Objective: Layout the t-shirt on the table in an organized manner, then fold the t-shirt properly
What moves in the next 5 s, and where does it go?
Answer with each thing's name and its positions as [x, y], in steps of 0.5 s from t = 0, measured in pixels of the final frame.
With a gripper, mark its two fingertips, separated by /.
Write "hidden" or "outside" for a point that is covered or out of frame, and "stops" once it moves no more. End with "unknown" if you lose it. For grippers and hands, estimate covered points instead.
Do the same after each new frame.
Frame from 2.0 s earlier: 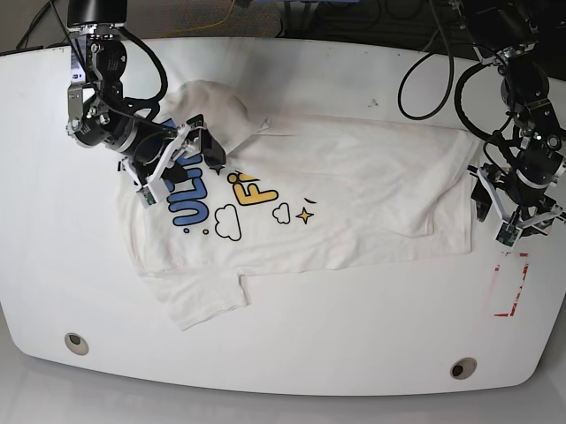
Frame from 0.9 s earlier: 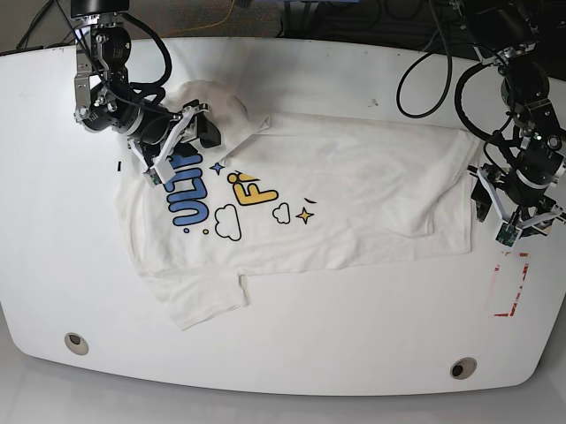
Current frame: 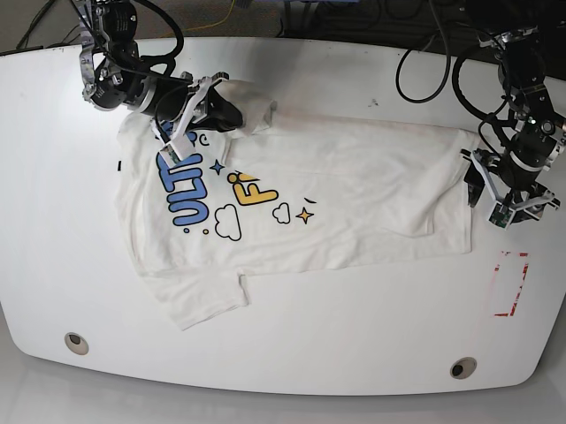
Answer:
robot's left gripper: [502, 225]/[473, 210] [497, 196]/[469, 180] [495, 191]/[467, 175] [495, 192]/[467, 176] [493, 204]/[464, 188] [492, 203]/[464, 187] [488, 203]/[460, 186] [488, 203]/[460, 186] [488, 203]/[460, 186] [489, 203]/[460, 186] [488, 209]/[460, 192]
robot's right gripper: [238, 129]/[236, 130] [239, 96]/[236, 97] [211, 63]/[209, 65] [203, 45]/[194, 51] [197, 66]/[171, 82] [174, 96]/[147, 104] [177, 100]/[152, 99] [192, 93]/[169, 87] [188, 103]/[169, 98] [178, 96]/[177, 95] [181, 73]/[180, 73]

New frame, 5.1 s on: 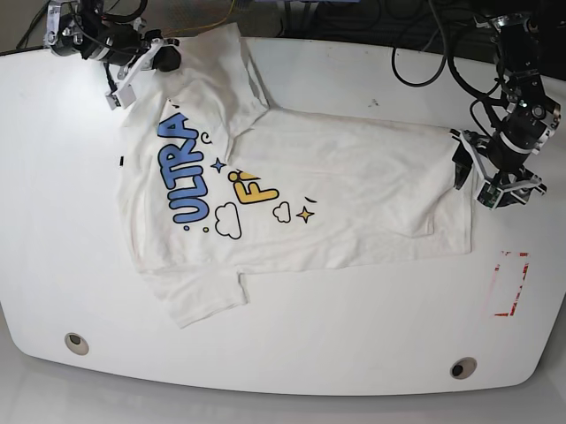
robot's left gripper: [488, 210]/[459, 193] [486, 245]/[444, 227] [454, 246]/[416, 231] [424, 236]/[388, 223] [416, 233]/[395, 226] [419, 230]/[404, 224] [435, 230]/[406, 219] [428, 225]/[411, 219] [429, 228]/[422, 225] [432, 227]/[428, 225] [442, 232]/[416, 220]
robot's right gripper: [177, 70]/[176, 70] [177, 75]/[176, 75] [178, 77]/[176, 77] [178, 79]/[176, 79] [177, 84]/[176, 84] stops

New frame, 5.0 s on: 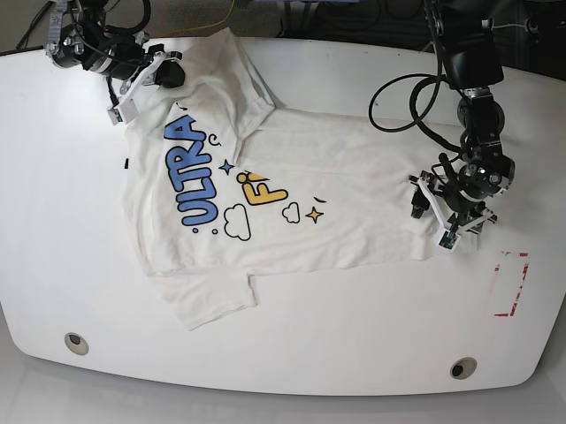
white printed t-shirt: [282, 184] [282, 184] [283, 184] [290, 186] [301, 189] [303, 191] stops
robot's left gripper: [443, 232]/[416, 220] [432, 224]/[413, 215] [429, 223]/[413, 216] [423, 220]/[421, 219] [451, 245]/[449, 244] [453, 232]/[450, 231] [471, 265]/[435, 250] [458, 268]/[425, 258] [452, 255]/[419, 248] [443, 254]/[429, 252] [441, 247]/[437, 247]

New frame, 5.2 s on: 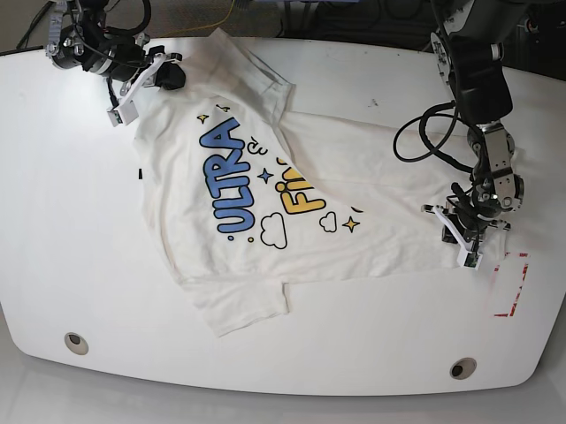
robot's left gripper: [448, 245]/[446, 245] [461, 247]/[458, 246] [476, 207]/[473, 206] [526, 134]/[523, 133] [541, 105]/[535, 103] [530, 173]/[496, 157] [485, 207]/[450, 185] [470, 214]/[435, 192] [464, 204]/[430, 185] [464, 205]/[430, 187] [470, 200]/[437, 181]

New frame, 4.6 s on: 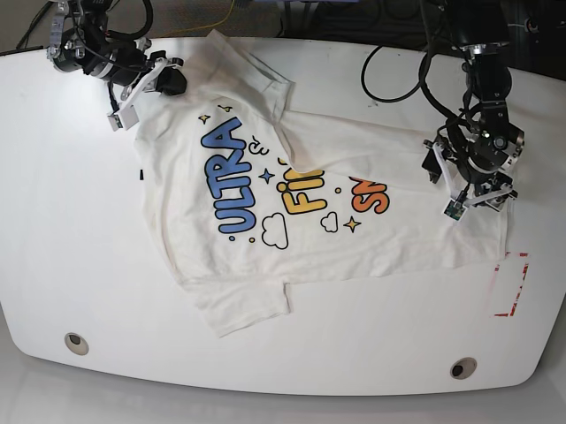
robot's left gripper: [469, 205]/[435, 186] [470, 200]/[437, 181] [478, 203]/[445, 184] [475, 198]/[443, 179] [467, 195]/[449, 184] [465, 191]/[463, 189] [498, 205]/[496, 204] [522, 137]/[520, 136] [538, 89]/[535, 88] [548, 135]/[535, 130] [536, 186]/[507, 175]

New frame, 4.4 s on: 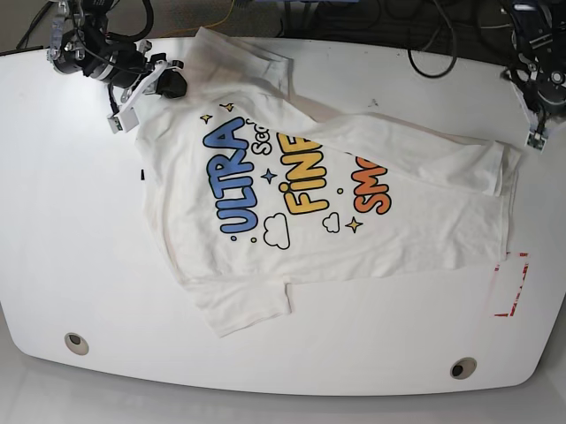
white printed t-shirt: [310, 186] [310, 186] [310, 186] [310, 186] [310, 186] [310, 186] [310, 186] [310, 186] [310, 186] [316, 193] [322, 198]
robot's left gripper: [546, 118]/[539, 115] [543, 182]/[514, 172] [509, 200]/[472, 183] [501, 192]/[462, 178] [528, 194]/[489, 187] [522, 190]/[483, 183] [506, 186]/[469, 177] [495, 182]/[481, 178] [496, 181]/[486, 179] [524, 175]/[513, 174] [530, 175]/[520, 174]
robot's right gripper: [182, 95]/[181, 95] [183, 95]/[181, 96] [182, 95]/[181, 95] [182, 97]/[181, 97] [182, 97]/[181, 98] [182, 97]/[181, 98] [182, 98]/[181, 98] [182, 98]/[181, 98] [182, 103]/[181, 103] [169, 129]/[168, 129] [172, 146]/[171, 146]

